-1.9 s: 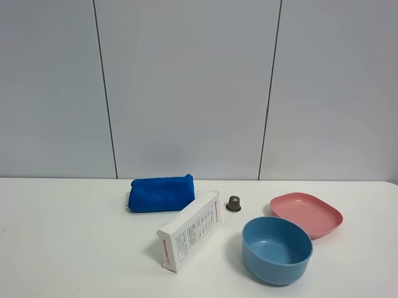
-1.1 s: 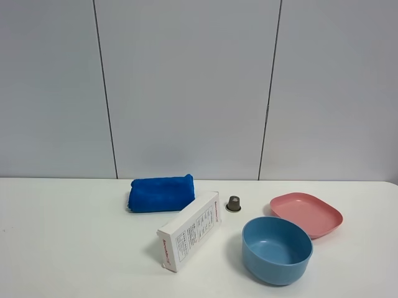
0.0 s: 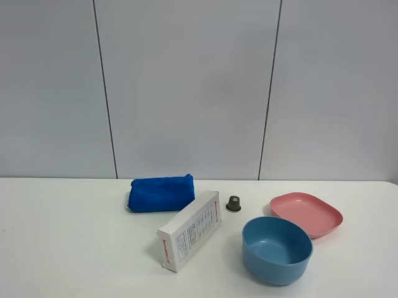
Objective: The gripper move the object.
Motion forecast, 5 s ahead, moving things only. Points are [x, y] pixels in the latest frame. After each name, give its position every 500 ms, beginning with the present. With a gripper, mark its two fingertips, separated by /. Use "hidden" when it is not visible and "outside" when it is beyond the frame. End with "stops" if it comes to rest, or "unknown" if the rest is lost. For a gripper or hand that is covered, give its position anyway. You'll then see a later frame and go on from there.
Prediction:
blue folded towel: [162, 194] [162, 194] [162, 194] [162, 194] [162, 194] [160, 195] [160, 193] [161, 192] [156, 164] [174, 113] [245, 82]
black robot gripper: outside outside [151, 143]/[143, 126] [146, 182]/[141, 170] [154, 196]/[150, 183] [155, 216]/[152, 200] [155, 216]/[153, 202] [155, 215]/[154, 204] [153, 171]/[152, 162] [171, 111]/[170, 103] [240, 69]/[238, 63]

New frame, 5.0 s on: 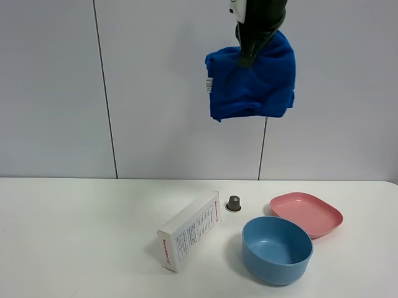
blue folded towel: [251, 79] [289, 108] [320, 133] [328, 145] [322, 138] [308, 163] [350, 167] [382, 177] [393, 199] [392, 219] [366, 245]
pink square plate: [306, 215] [306, 215] [306, 215] [306, 215] [306, 215] [306, 215] [306, 215] [306, 215] [306, 215] [306, 215] [297, 211]
black robot gripper: [246, 66]/[244, 60] [296, 101]/[292, 93] [337, 134]/[332, 125] [352, 158]/[345, 148] [348, 157]/[341, 147] [325, 183]/[320, 173] outside outside outside outside [352, 253]/[359, 247]

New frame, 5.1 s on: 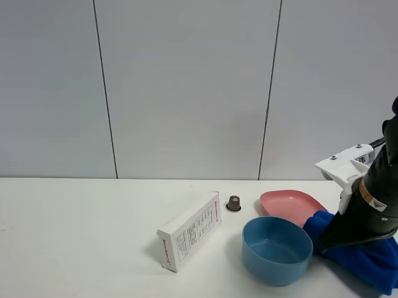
blue folded towel: [358, 251] [356, 261] stops
black robot gripper: [352, 253]/[359, 247] [343, 261]/[358, 257] [342, 233]/[362, 228] outside outside outside outside outside outside outside outside

